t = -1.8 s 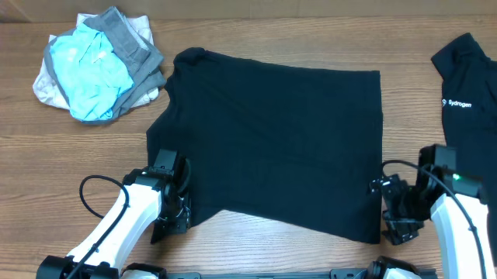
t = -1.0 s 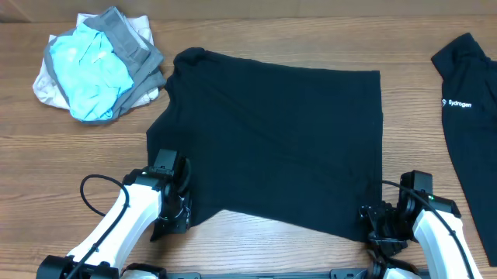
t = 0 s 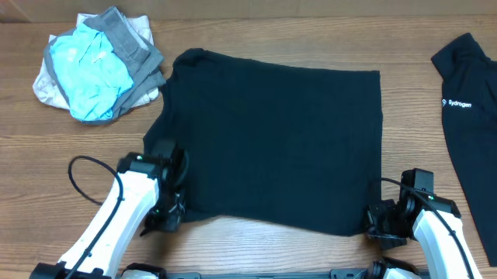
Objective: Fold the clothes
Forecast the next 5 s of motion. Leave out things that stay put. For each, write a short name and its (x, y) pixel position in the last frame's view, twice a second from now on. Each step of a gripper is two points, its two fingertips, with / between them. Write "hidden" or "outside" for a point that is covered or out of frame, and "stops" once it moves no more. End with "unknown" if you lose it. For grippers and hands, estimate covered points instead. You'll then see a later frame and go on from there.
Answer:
black t-shirt: (269, 143) (269, 136) (269, 132) (269, 129) (268, 126) stops
robot's left gripper: (174, 224)/(174, 224) (176, 189)/(176, 189) (167, 172)/(167, 172) (171, 163)/(171, 162) (174, 141)/(174, 141) (175, 139)/(175, 139) (162, 145)/(179, 132) (149, 138)/(182, 120) (147, 140)/(183, 123) (165, 158)/(181, 151) (133, 165)/(164, 147)
robot's right gripper: (364, 229)/(364, 229) (364, 214)/(364, 214) (366, 195)/(366, 196) (368, 181)/(369, 181) (371, 167)/(371, 167) (363, 154)/(363, 154) (361, 145)/(368, 164) (357, 133)/(374, 163) (361, 136)/(385, 165) (358, 162)/(374, 180) (356, 171)/(372, 188)

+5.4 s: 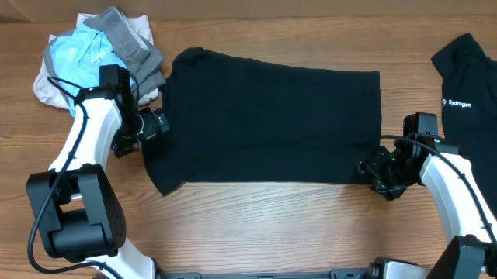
robot's left gripper: (134, 150)/(166, 132) (145, 152)/(173, 137) (145, 152)/(172, 138) (145, 153)/(170, 139) (140, 148)/(166, 134) (146, 147)/(164, 138) (145, 149)/(159, 142) (151, 146)/(152, 146) (154, 138)/(155, 138) (158, 119)/(159, 119) (158, 112)/(158, 112)

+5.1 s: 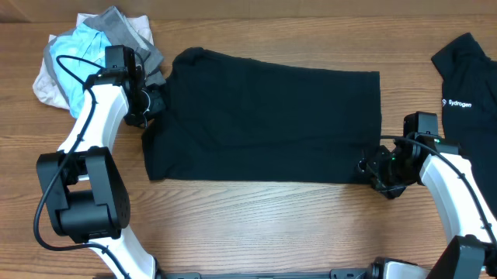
robot's left gripper: (157, 112)/(158, 112) (137, 121)/(169, 105) (169, 63)/(204, 54) (174, 37)/(209, 27) (175, 45)/(208, 39) (170, 49)/(202, 45) (165, 55)/(195, 54) (179, 58)/(189, 58) (183, 56)/(188, 57) (188, 70)/(189, 70) (188, 71)/(190, 71)
robot's right gripper: (355, 169)/(371, 186) (354, 162)/(373, 181) (360, 117)/(384, 143) (353, 129)/(379, 151) (347, 143)/(374, 164) (347, 145)/(374, 167) (345, 143)/(372, 164) (350, 118)/(374, 135) (367, 58)/(395, 77) (363, 70)/(393, 83) (366, 67)/(399, 75)

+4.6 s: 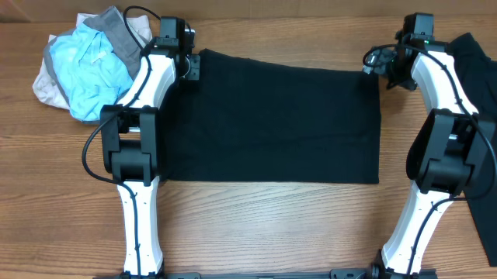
black t-shirt: (264, 122) (264, 122) (264, 122) (264, 122) (264, 122) (264, 122) (264, 122) (263, 127) (262, 135) (261, 141) (262, 146)
robot's left gripper: (188, 70)/(190, 70) (187, 71)/(190, 71) (187, 71)/(190, 71) (187, 71)/(190, 71) (188, 69)/(189, 69) (189, 69)/(189, 69) (179, 58)/(179, 58) (172, 79)/(172, 79) (169, 93)/(169, 93) (154, 114)/(160, 113) (138, 125)/(174, 120)
robot's right gripper: (369, 66)/(400, 78) (363, 69)/(395, 76) (366, 72)/(383, 77) (363, 72)/(384, 78) (369, 75)/(376, 78) (378, 82)/(378, 82) (389, 75)/(389, 75) (382, 96)/(382, 96) (388, 99)/(388, 99) (383, 123)/(383, 123) (388, 118)/(421, 139)

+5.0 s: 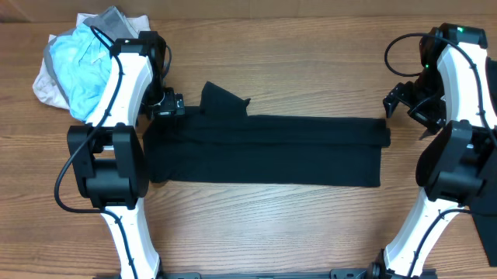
robot's left gripper: (138, 125)/(174, 120) (160, 92)/(196, 88) (180, 99)/(213, 100) (188, 102)/(204, 104) (191, 107)/(193, 108) (185, 116)/(185, 116) (171, 131)/(171, 131) (157, 151)/(174, 151) (156, 115)/(185, 114) (183, 120)/(209, 119) (197, 131)/(206, 131)
robot's right gripper: (388, 118)/(421, 139) (376, 108)/(409, 130) (359, 107)/(393, 125) (358, 107)/(392, 125) (358, 108)/(392, 125) (362, 110)/(388, 125) (365, 104)/(393, 122) (332, 104)/(365, 118) (327, 100)/(362, 115) stops

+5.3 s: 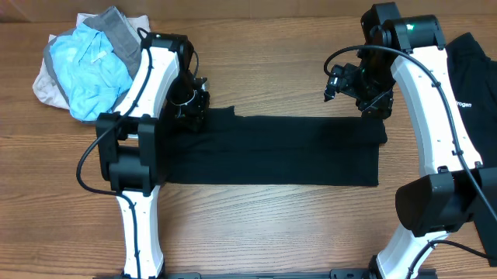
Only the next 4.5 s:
black t-shirt: (262, 149) (262, 149) (262, 149) (262, 149) (262, 150) (248, 157) stops
robot's left gripper: (197, 129)/(203, 129) (179, 130)/(196, 130) (177, 132)/(188, 131) (184, 136)/(184, 136) (181, 153)/(181, 153) (144, 172)/(162, 171) (154, 157)/(170, 154) (190, 149)/(209, 148) (197, 169)/(218, 167) (196, 169)/(219, 167)
robot's right gripper: (326, 101)/(362, 115) (327, 103)/(363, 117) (327, 102)/(363, 116) (327, 102)/(363, 116) (327, 106)/(363, 120) (327, 108)/(362, 122) (325, 122)/(350, 132) (332, 123)/(360, 139) (341, 131)/(365, 149) (339, 134)/(361, 152)

